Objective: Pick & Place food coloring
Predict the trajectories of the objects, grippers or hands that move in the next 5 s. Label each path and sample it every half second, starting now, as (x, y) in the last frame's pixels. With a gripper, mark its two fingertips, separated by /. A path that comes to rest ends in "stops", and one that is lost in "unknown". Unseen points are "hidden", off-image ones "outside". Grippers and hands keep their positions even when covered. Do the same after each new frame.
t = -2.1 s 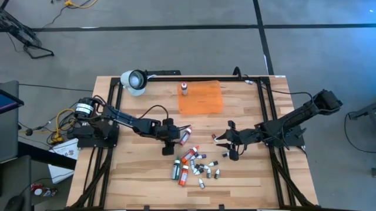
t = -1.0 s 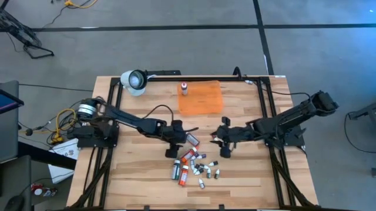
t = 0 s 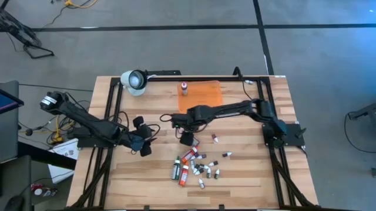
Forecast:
robot's right gripper: (186, 134)/(189, 126) (185, 137)/(188, 129) (186, 136)/(189, 129) (189, 139)/(192, 131) (192, 142)/(193, 136) (194, 142)/(194, 135) (191, 144)/(190, 137) (192, 142)/(192, 137) (191, 142)/(191, 137) (184, 140)/(183, 135) (180, 136)/(179, 131)

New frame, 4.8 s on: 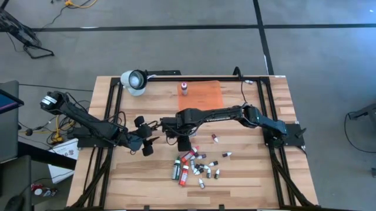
large pink food coloring bottle: (188, 133) hidden (183, 120) (198, 111) (208, 101) (207, 94) (198, 91) (195, 86) stops
robot's right gripper: (181, 139)/(180, 134) (178, 132)/(178, 126) (181, 125)/(181, 118) (194, 115)/(194, 108) (206, 102)/(208, 96) (204, 93)/(206, 89) (194, 89)/(197, 85) (191, 85)/(194, 82) stops

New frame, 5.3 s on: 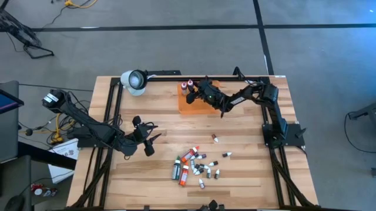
robot's left gripper: (158, 127)/(161, 134) (158, 127)/(161, 134) (158, 127)/(161, 134) (158, 127)/(162, 134) (159, 128)/(162, 135) (159, 128)/(162, 135) (159, 128)/(162, 135) (159, 128)/(162, 135) (159, 129)/(162, 136) (161, 136)/(162, 143) (170, 152)/(170, 159)
robot's right gripper: (187, 85)/(191, 82) (187, 85)/(192, 82) (187, 85)/(192, 82) (187, 85)/(192, 81) (187, 84)/(192, 80) (188, 83)/(193, 79) (188, 83)/(193, 79) (186, 81)/(191, 77) (187, 76)/(192, 71) (196, 123)/(195, 116) (196, 152)/(194, 146)

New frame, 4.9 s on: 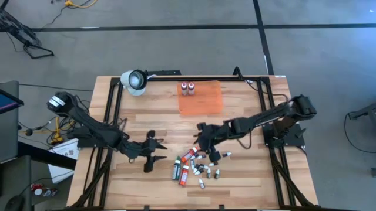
large red food coloring bottle: (189, 155) (189, 155) (191, 153) (193, 149) (192, 146) (193, 147) (194, 148) (194, 147) (193, 147) (191, 146) (189, 145)
robot's left gripper: (168, 150)/(168, 157) (175, 159)/(175, 167) (175, 158)/(175, 165) (175, 155)/(176, 163) (182, 142)/(183, 149) (187, 137)/(187, 145) (190, 135)/(190, 142) (199, 138)/(199, 145) (199, 141)/(199, 148) (195, 143)/(196, 149) (195, 141)/(195, 148)
robot's right gripper: (197, 150)/(194, 144) (191, 157)/(188, 151) (193, 155)/(191, 149) (196, 151)/(194, 145) (192, 148)/(190, 142) (195, 145)/(193, 137) (212, 133)/(212, 125) (221, 128)/(221, 121) stops

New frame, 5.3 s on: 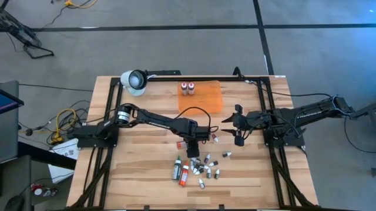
large red food coloring bottle: (187, 144) (188, 144) hidden hidden (203, 136) (201, 134) (198, 133) (197, 134) (196, 135) (196, 136) (193, 136)
robot's left gripper: (194, 141)/(194, 146) (195, 139)/(195, 143) (210, 139)/(210, 144) (213, 137)/(213, 142) (209, 134)/(209, 139) (201, 129)/(202, 134) (198, 128)/(199, 132) (199, 128)/(201, 133) (199, 130)/(201, 135) (199, 130)/(200, 135) (196, 132)/(198, 138)
robot's right gripper: (221, 130)/(221, 122) (221, 130)/(221, 123) (222, 130)/(222, 123) (223, 132)/(222, 125) (223, 132)/(223, 125) (221, 132)/(221, 125) (211, 134)/(211, 127) (209, 132)/(209, 126) stops

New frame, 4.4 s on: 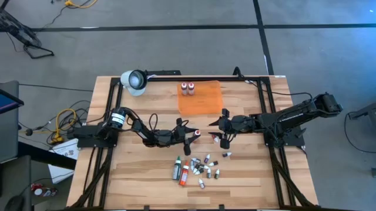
large red food coloring bottle: (196, 135) (193, 137) (191, 135) (191, 134) (190, 133) (190, 131) (190, 130) (190, 130) (191, 127) (188, 117) (184, 102)
robot's left gripper: (199, 130)/(200, 135) (196, 132)/(199, 139) (192, 129)/(194, 135) (191, 129)/(194, 135) (191, 127)/(193, 133) (190, 126)/(193, 132) (190, 123)/(193, 129) (191, 124)/(193, 128) (191, 123)/(193, 126) (189, 114)/(191, 118) (184, 96)/(187, 99)

